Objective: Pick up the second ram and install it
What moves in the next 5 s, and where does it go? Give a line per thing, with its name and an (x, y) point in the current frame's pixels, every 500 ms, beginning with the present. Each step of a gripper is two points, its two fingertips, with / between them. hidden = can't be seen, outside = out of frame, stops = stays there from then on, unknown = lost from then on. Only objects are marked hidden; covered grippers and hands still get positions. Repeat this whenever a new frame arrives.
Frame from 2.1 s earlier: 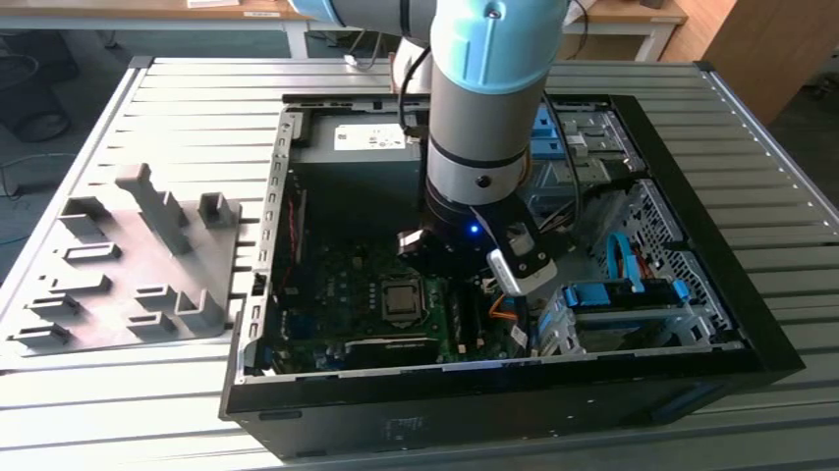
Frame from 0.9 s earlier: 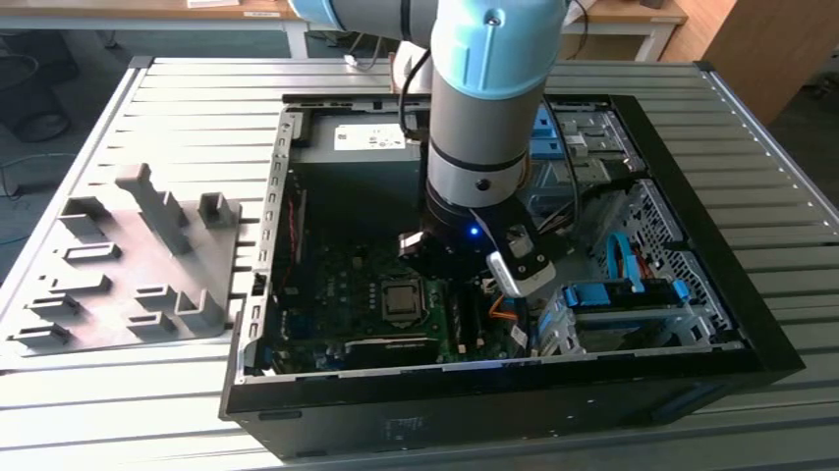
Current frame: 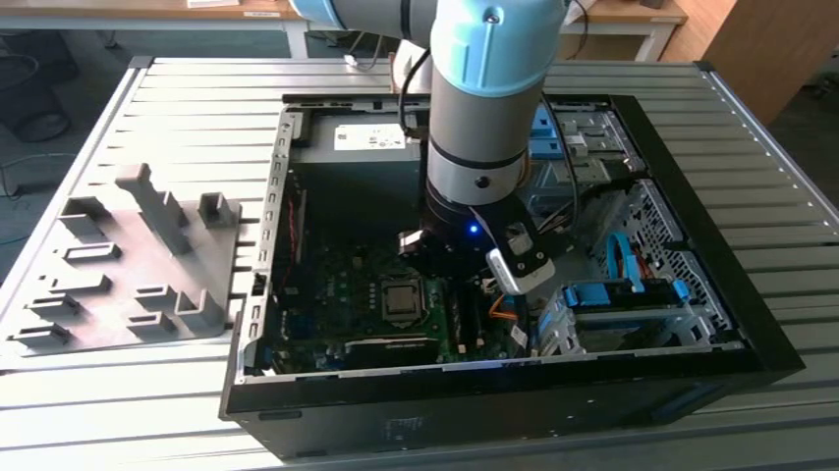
gripper: (460, 290)/(457, 290) (460, 290)/(457, 290) (462, 290)/(458, 290) (462, 290)/(459, 290) (462, 291)/(459, 291) (462, 292)/(459, 293) (462, 293)/(459, 293) (462, 293)/(458, 293) (466, 291)/(456, 292) (468, 281)/(458, 282) (464, 270)/(464, 270)

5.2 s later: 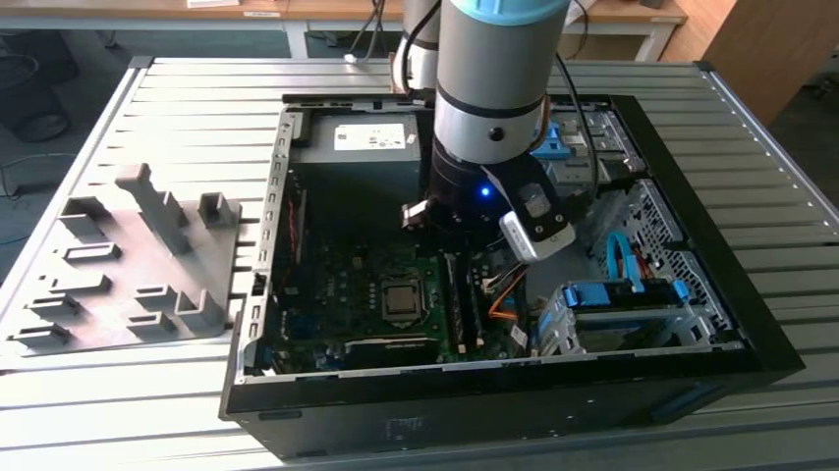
gripper: (464, 269)/(464, 269) (464, 269)/(464, 269) (464, 269)/(464, 269) (464, 268)/(464, 268) (462, 262)/(462, 262) (459, 253)/(459, 253) (456, 249)/(456, 249) stops

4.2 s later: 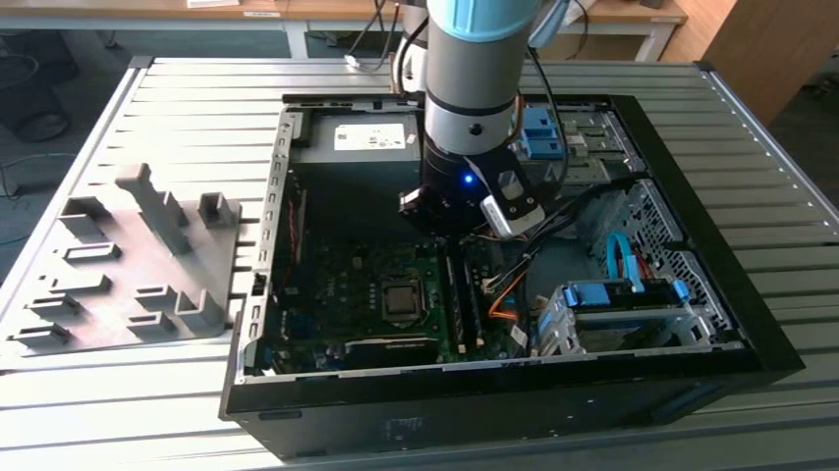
gripper: (455, 251)/(454, 251) (455, 247)/(455, 247) (456, 252)/(456, 252) (459, 266)/(458, 266) (461, 281)/(461, 281) (463, 294)/(462, 294) (462, 298)/(462, 298) (462, 302)/(462, 302) (462, 299)/(462, 300) (463, 291)/(462, 291) (460, 274)/(459, 274)

